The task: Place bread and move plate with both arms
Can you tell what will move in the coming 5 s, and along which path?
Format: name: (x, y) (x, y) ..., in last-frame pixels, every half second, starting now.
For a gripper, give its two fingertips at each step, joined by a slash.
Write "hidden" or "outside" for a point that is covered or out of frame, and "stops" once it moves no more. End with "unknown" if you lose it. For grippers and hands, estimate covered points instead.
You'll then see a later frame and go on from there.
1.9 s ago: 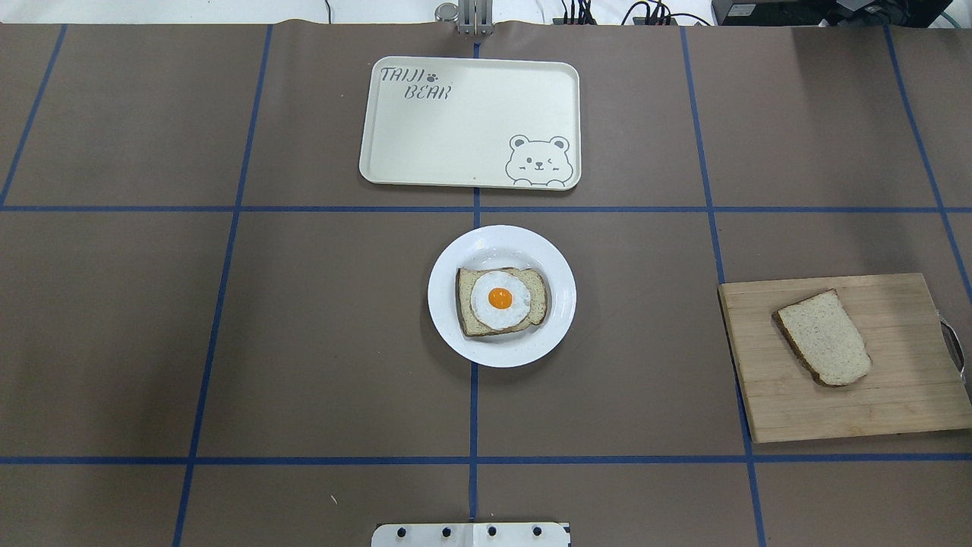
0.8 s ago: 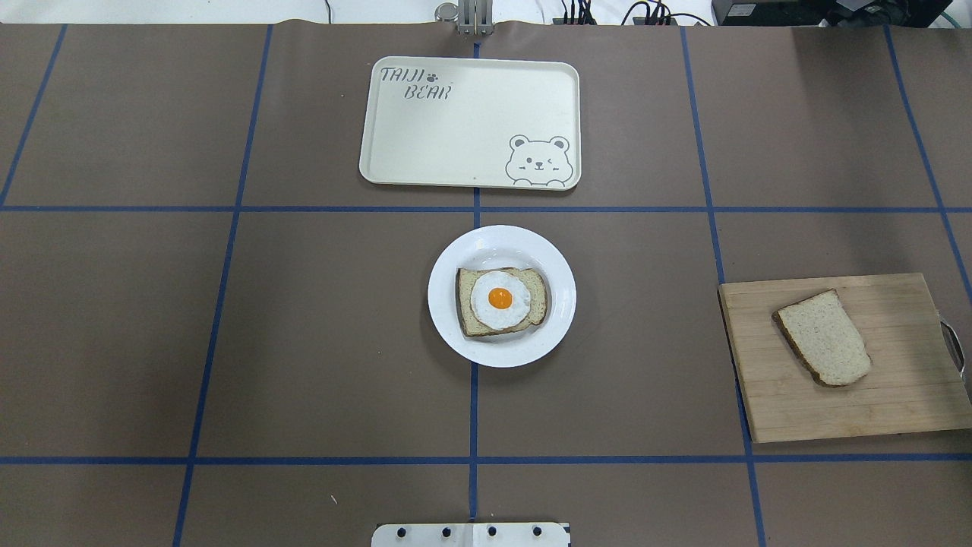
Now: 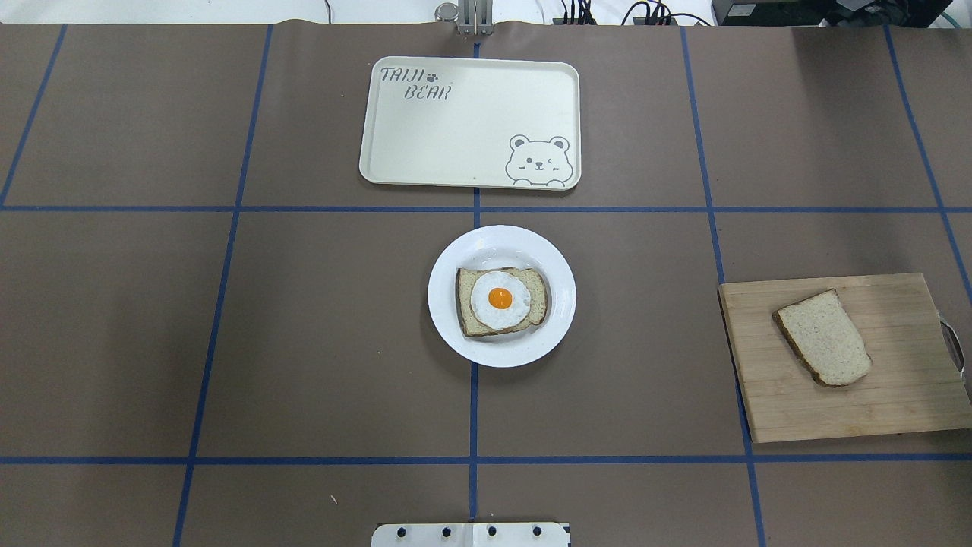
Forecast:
robot's right gripper: outside (947, 236)/outside (866, 284)/(913, 280) (836, 310)/(873, 303) (831, 318)/(865, 310) (828, 320)/(854, 314) (832, 321)/(843, 318) (830, 323)/(844, 320) (826, 326)/(841, 322) (832, 324)/(836, 323) (842, 327)/(844, 327)

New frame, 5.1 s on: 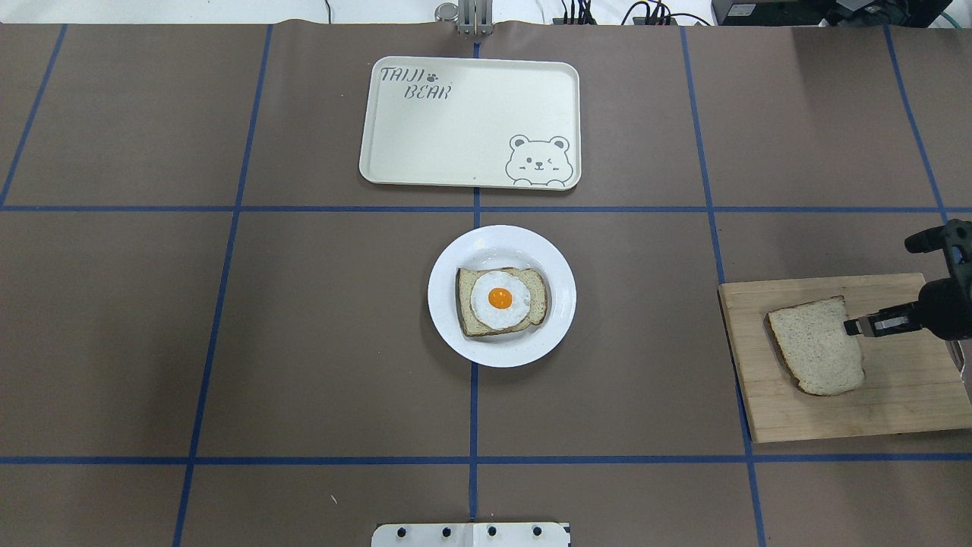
plain bread slice: (817, 346) (830, 339) (786, 294) (694, 269) (590, 281) (494, 293) (499, 302) stops
robot's left gripper: outside outside outside outside outside outside outside outside outside (148, 179)/(187, 165) (301, 269)/(337, 247)
robot's right gripper: (846, 328)/(848, 328) (870, 326)/(871, 325) (835, 283)/(836, 282) (702, 217)/(703, 217) (549, 239)/(550, 239) (522, 279)/(523, 279) (529, 287)/(531, 287) (554, 225)/(589, 226) (708, 134)/(766, 124) (894, 114)/(952, 101) outside

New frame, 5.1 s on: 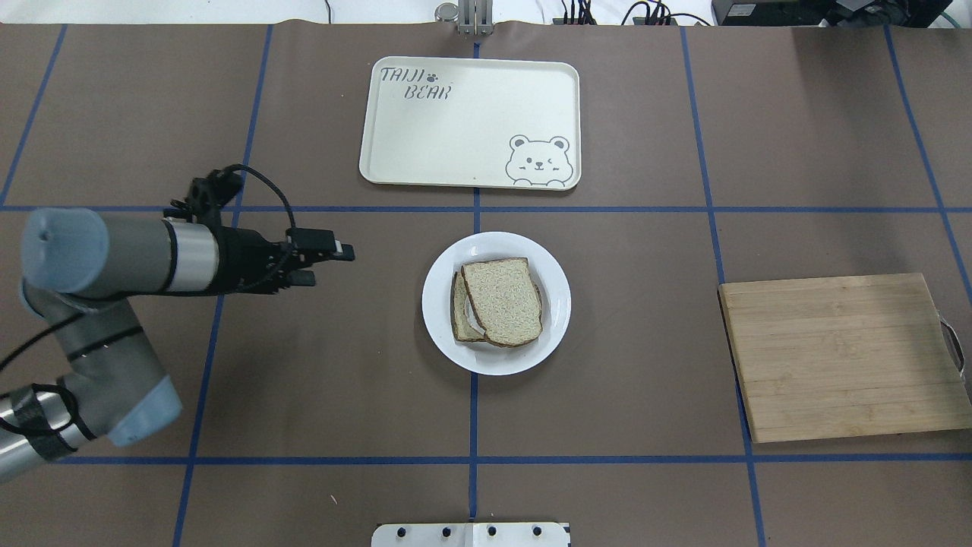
plain bread slice: (501, 301) (501, 301) (501, 301) (501, 301) (502, 301) (505, 301) (509, 304) (517, 296) (507, 238) (480, 140) (473, 88)
white round plate: (497, 304) (497, 304) (497, 304) (497, 304) (497, 304) (500, 304) (503, 307) (508, 300) (500, 245) (475, 150) (469, 99)
bread slice with egg: (495, 307) (495, 307) (495, 307) (495, 307) (496, 307) (498, 307) (501, 310) (506, 303) (496, 251) (471, 158) (463, 108)
fried egg: (495, 305) (495, 305) (495, 305) (495, 305) (496, 305) (498, 306) (501, 308) (508, 302) (498, 248) (473, 153) (467, 103)
robot's left gripper: (316, 277)/(351, 254) (401, 316)/(434, 294) (422, 319)/(447, 303) (434, 322)/(454, 310) (438, 327)/(454, 317) (446, 325)/(455, 320) (453, 326)/(455, 324) (460, 322)/(462, 321) (454, 279)/(455, 277) (436, 178)/(437, 175) (444, 131)/(445, 129)

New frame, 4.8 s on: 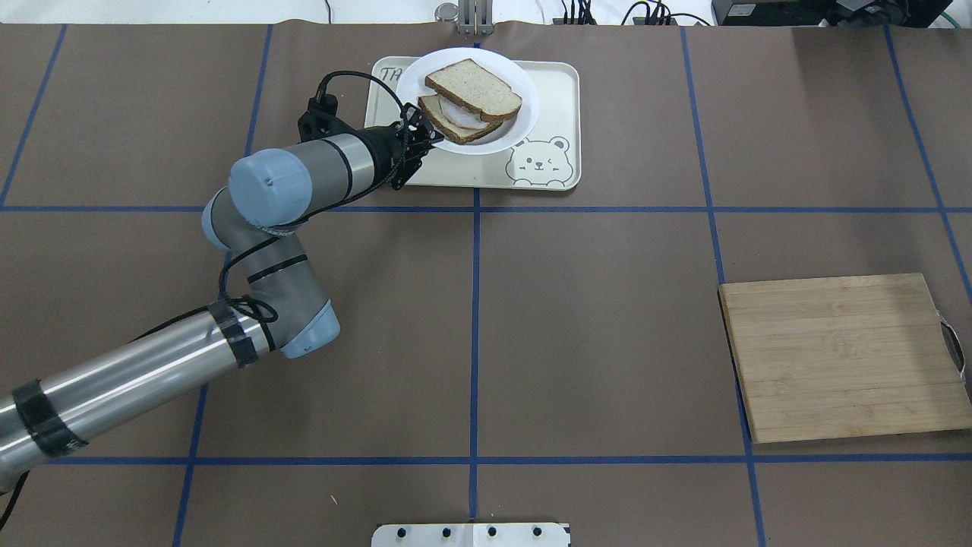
robot's left gripper: (441, 140)/(441, 137) (448, 132)/(449, 129) (448, 141)/(453, 131) (409, 176)/(440, 139) (344, 175)/(391, 159) (131, 115)/(190, 131) outside outside outside stops

